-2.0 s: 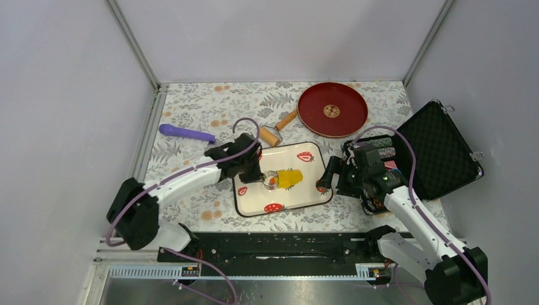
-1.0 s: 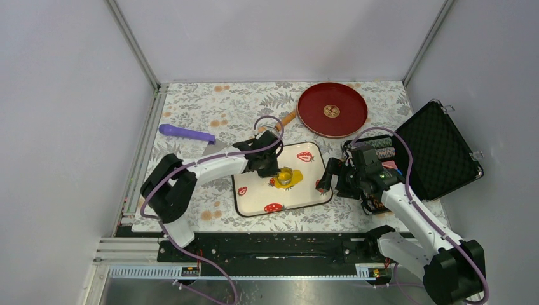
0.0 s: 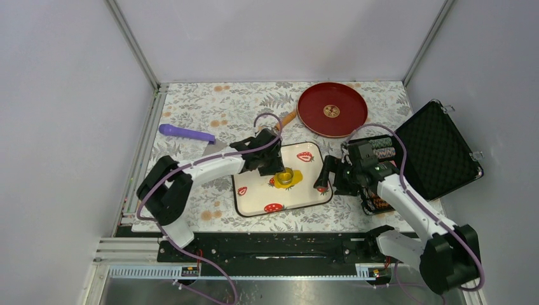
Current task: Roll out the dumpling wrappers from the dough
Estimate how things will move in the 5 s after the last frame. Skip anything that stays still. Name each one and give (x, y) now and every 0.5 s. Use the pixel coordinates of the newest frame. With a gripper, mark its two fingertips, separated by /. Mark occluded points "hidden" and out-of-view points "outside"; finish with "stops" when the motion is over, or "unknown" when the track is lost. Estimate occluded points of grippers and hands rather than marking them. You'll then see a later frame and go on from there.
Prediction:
robot's right gripper: (315, 186)/(334, 192) (296, 168)/(307, 173) (291, 172)/(297, 175) (290, 175)/(293, 177) stops

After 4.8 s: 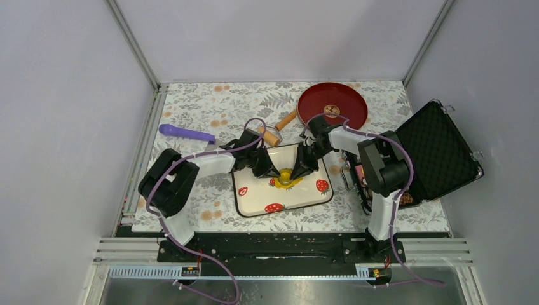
robot's left gripper: (279, 178)/(279, 178) (279, 178)/(280, 178) (280, 179)/(281, 179) (280, 179)/(281, 179) (280, 178)/(281, 177) (274, 179)/(282, 176) (274, 175)/(285, 170) (264, 181)/(270, 177) (271, 182)/(274, 180) (277, 181)/(279, 180) (278, 181)/(278, 181)
robot's right gripper: (291, 179)/(293, 179) (292, 179)/(293, 179) (293, 179)/(295, 180) (293, 179)/(295, 180) (292, 180)/(295, 181) (290, 181)/(299, 183) (293, 176)/(306, 177) (311, 166)/(321, 169) (311, 177)/(318, 179) stops

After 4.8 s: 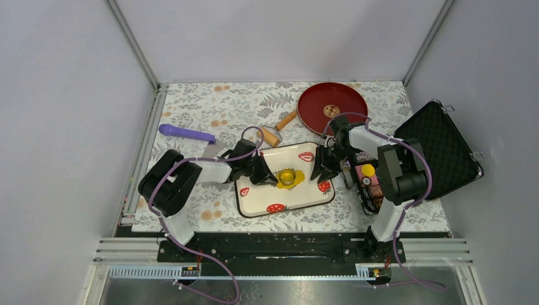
robot's left gripper: (278, 181)/(278, 181) (277, 179)/(277, 179) (278, 183)/(280, 182) (279, 183)/(279, 183) (276, 189)/(277, 189) (274, 189)/(276, 188) (241, 184)/(251, 180) (230, 198)/(239, 193) (240, 191)/(241, 190) (246, 186)/(247, 185) (246, 186)/(247, 185)
robot's right gripper: (311, 179)/(318, 182) (311, 181)/(317, 183) (311, 182)/(318, 184) (310, 182)/(317, 185) (310, 182)/(317, 185) (309, 183)/(315, 186) (299, 179)/(304, 182) (298, 182)/(299, 182) (302, 180)/(302, 180) (309, 182)/(309, 182) (313, 180)/(320, 181)

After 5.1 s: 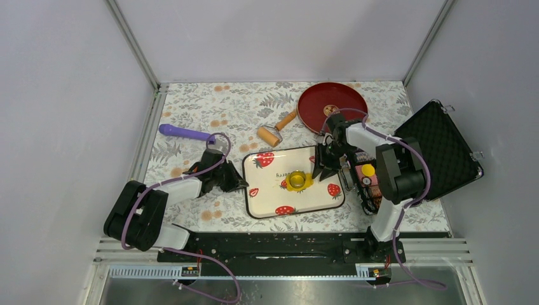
yellow dough trimming: (300, 182) (300, 182) (299, 181) (300, 181) (302, 182) (304, 184) (306, 186) (305, 189) (300, 189) (291, 183) (284, 176)
robot's right gripper: (312, 178)/(319, 180) (306, 179)/(312, 181) (308, 179)/(309, 179) (309, 173)/(310, 174) (313, 178)/(313, 178) (317, 186)/(318, 186) (320, 189)/(321, 190) (321, 196)/(322, 197) (312, 200)/(314, 200) (291, 183)/(293, 184) (277, 168)/(279, 169)

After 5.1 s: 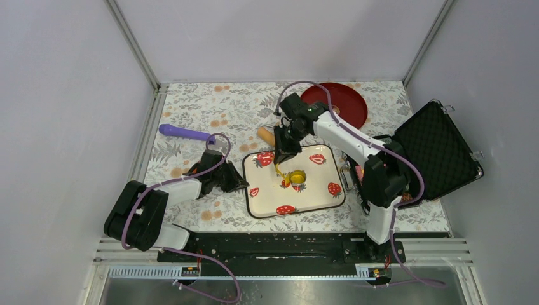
yellow dough trimming: (283, 174) (290, 162) (306, 145) (314, 144) (315, 157) (317, 163) stops
robot's right gripper: (275, 163)/(277, 163) (286, 141)/(288, 142) (308, 130)/(310, 131) (316, 126)/(319, 127) (320, 149)/(323, 149) (317, 161)/(327, 164) (313, 165)/(332, 169) (312, 170)/(332, 175) (317, 168)/(338, 171) (305, 171)/(319, 173) (303, 177)/(308, 178)

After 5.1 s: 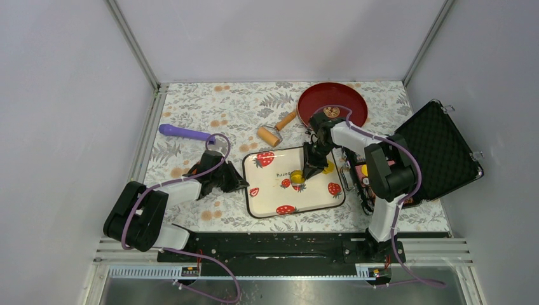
metal ring cutter: (297, 177) (297, 175) (300, 174) (297, 165) (273, 146) (254, 140) (250, 141) stops
robot's left gripper: (247, 185)/(248, 185) (247, 185)/(248, 185) (247, 185)/(248, 185) (247, 185)/(248, 185) (247, 185)/(248, 184) (247, 185)/(248, 184) (247, 185)/(248, 185) (248, 184)/(249, 184) (248, 182)/(249, 182) (229, 184)/(246, 178) (193, 156)/(215, 150)
robot's right gripper: (303, 177)/(307, 177) (305, 177)/(305, 177) (308, 175)/(308, 175) (308, 167)/(308, 167) (282, 147)/(282, 147) (260, 138)/(260, 138) (254, 143)/(257, 144) (254, 145)/(269, 147) (299, 150)/(315, 153) (312, 173)/(332, 175) (314, 180)/(335, 182)

